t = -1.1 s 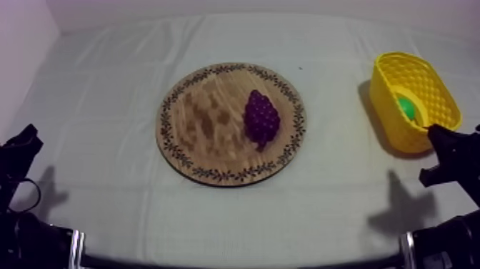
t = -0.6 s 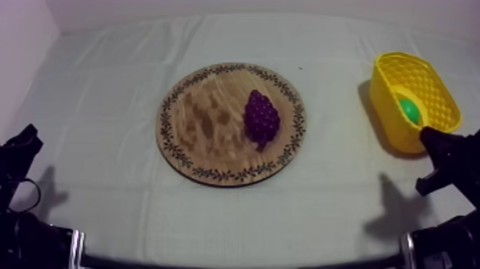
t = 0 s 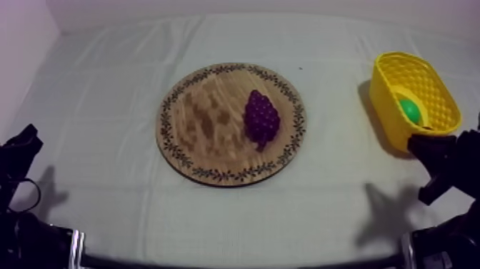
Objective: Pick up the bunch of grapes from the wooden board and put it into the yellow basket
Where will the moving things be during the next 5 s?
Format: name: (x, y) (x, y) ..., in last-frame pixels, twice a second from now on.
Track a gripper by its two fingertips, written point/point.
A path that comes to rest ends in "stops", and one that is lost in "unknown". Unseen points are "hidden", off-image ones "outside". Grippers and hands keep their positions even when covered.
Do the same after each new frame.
purple bunch of grapes: (262, 119) (262, 119) (262, 119) (262, 119) (262, 119) (262, 119) (262, 119) (262, 119) (263, 119) (265, 99) (308, 63)
robot's right gripper: (415, 143)/(416, 143) (410, 99)/(411, 99) (357, 55)/(357, 55) (301, 38)/(301, 38) (279, 51)/(313, 44) (267, 77)/(315, 65) (253, 103)/(298, 89) (244, 117)/(286, 103) (249, 122)/(281, 111) (250, 104)/(282, 94) (275, 61)/(310, 52)

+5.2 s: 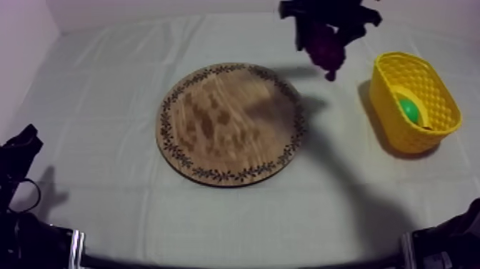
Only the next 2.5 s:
purple bunch of grapes: (325, 48) (406, 63) (424, 81) (419, 88) (413, 92) (406, 96)
robot's right gripper: (303, 49)/(338, 42) (389, 58)/(420, 55) (409, 78)/(438, 78) (394, 90)/(428, 86) (414, 60)/(443, 60) (446, 67)/(462, 69)

